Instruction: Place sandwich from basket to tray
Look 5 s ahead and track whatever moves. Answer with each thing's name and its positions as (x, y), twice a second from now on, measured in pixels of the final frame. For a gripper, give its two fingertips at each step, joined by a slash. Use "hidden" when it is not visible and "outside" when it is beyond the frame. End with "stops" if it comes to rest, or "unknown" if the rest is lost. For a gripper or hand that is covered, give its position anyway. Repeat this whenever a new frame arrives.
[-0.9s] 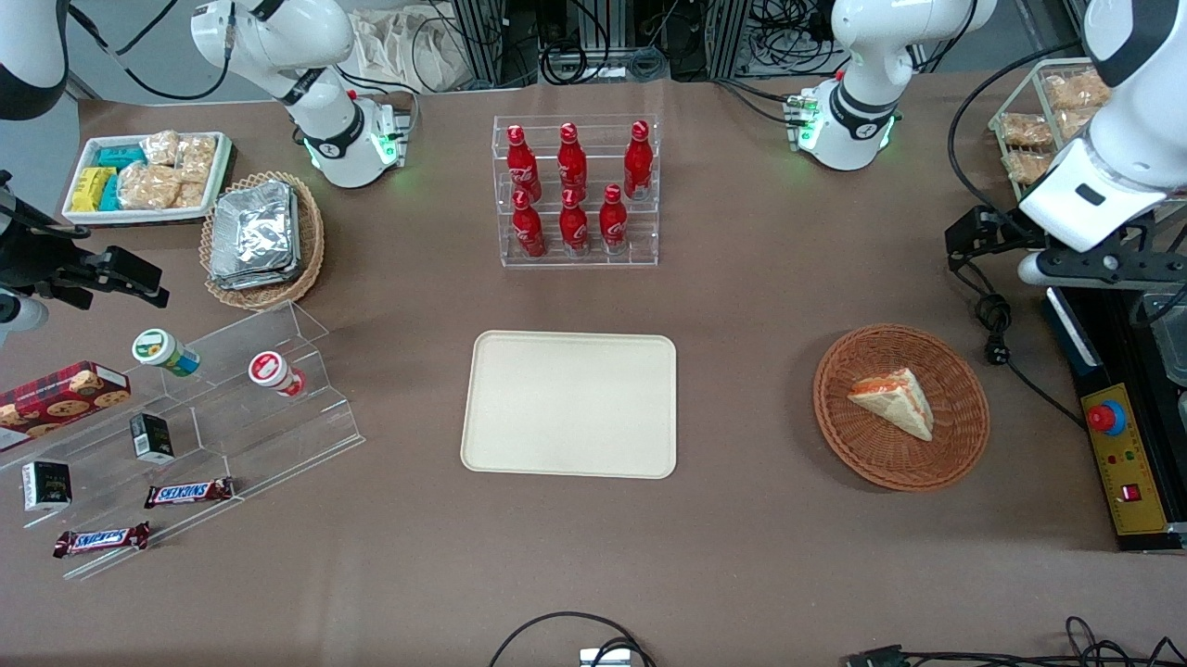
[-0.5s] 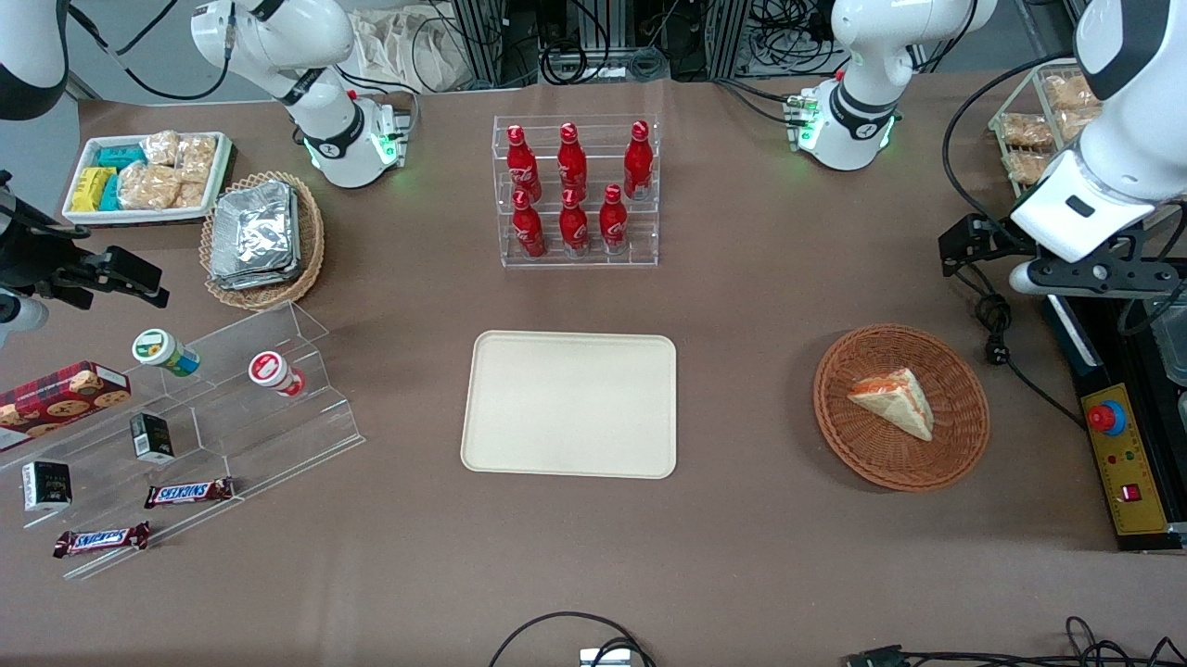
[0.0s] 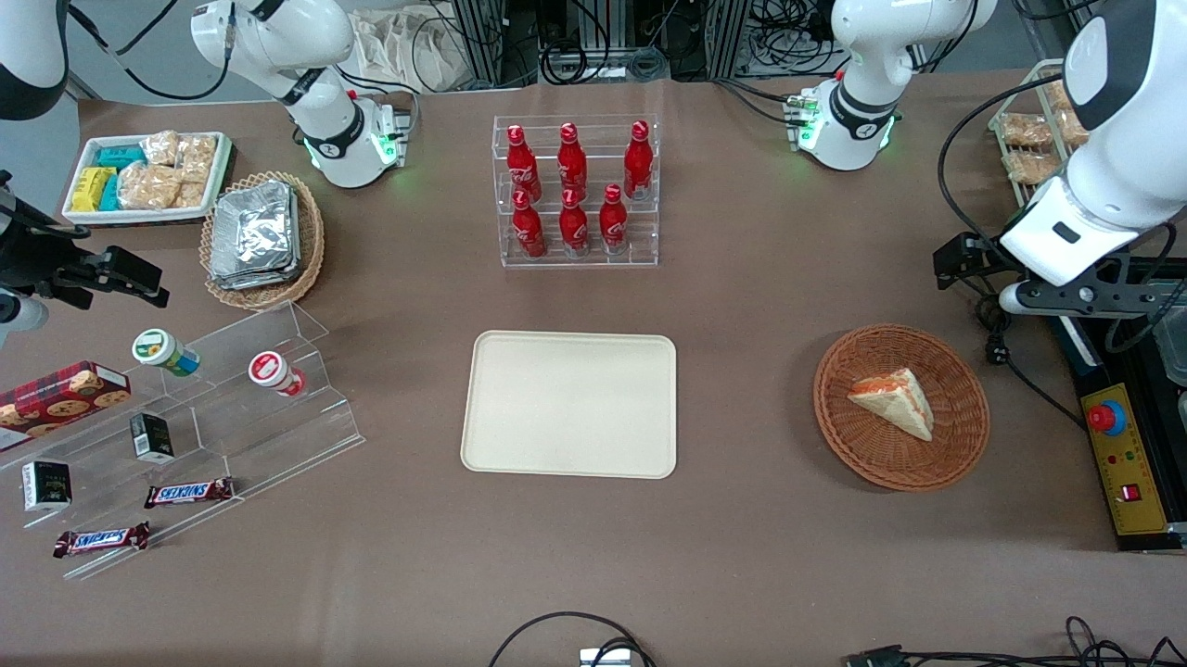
wrapped triangular sandwich: (894, 400) (894, 400) (894, 400) (894, 400) (894, 400) (894, 400) (894, 400) (903, 392) (918, 378) (837, 359) (754, 340)
gripper: (943, 284)/(1017, 287) (938, 284)/(1013, 287) (911, 283)/(985, 284) (897, 285)/(968, 281) (896, 367)/(944, 338) (897, 411)/(927, 372) (887, 411)/(911, 376) (890, 401)/(901, 388) (919, 369)/(928, 362) (883, 311)/(897, 308) (767, 275)/(781, 275)

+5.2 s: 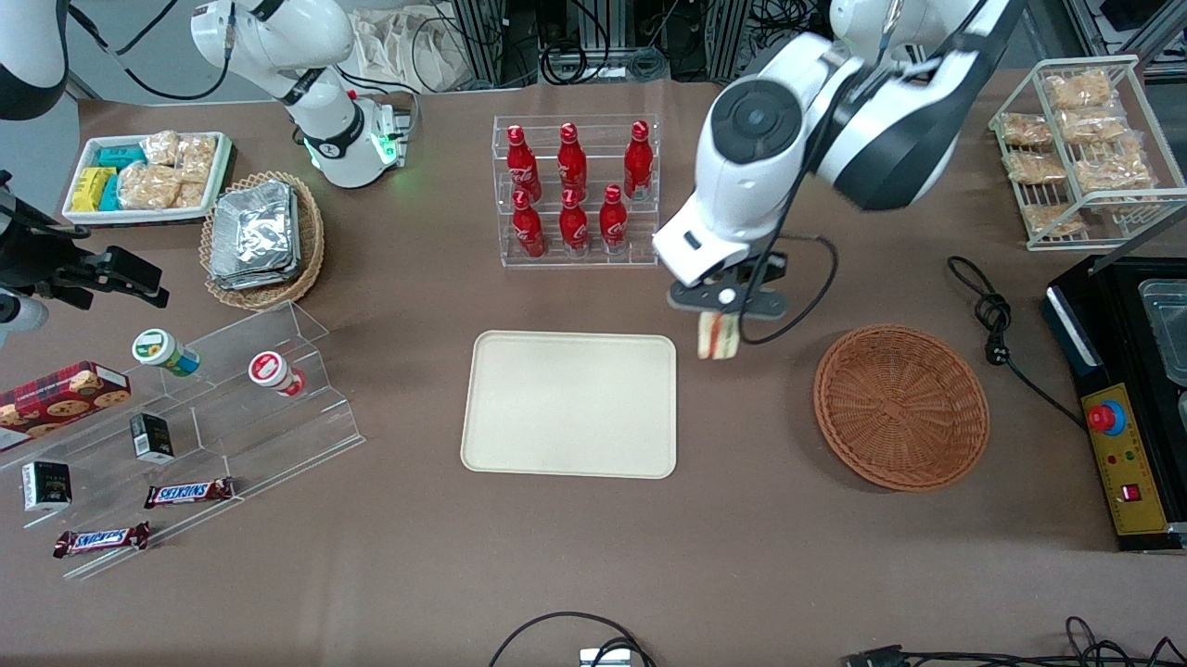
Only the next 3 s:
wrapped triangular sandwich: (718, 332) (675, 369) (649, 397) (642, 404) stops
gripper: (722, 285)/(733, 287) (661, 350)/(671, 352) (643, 380)/(651, 381) (635, 388)/(653, 390) (624, 392)/(679, 387) (759, 363)/(826, 354) (933, 328)/(1008, 322)

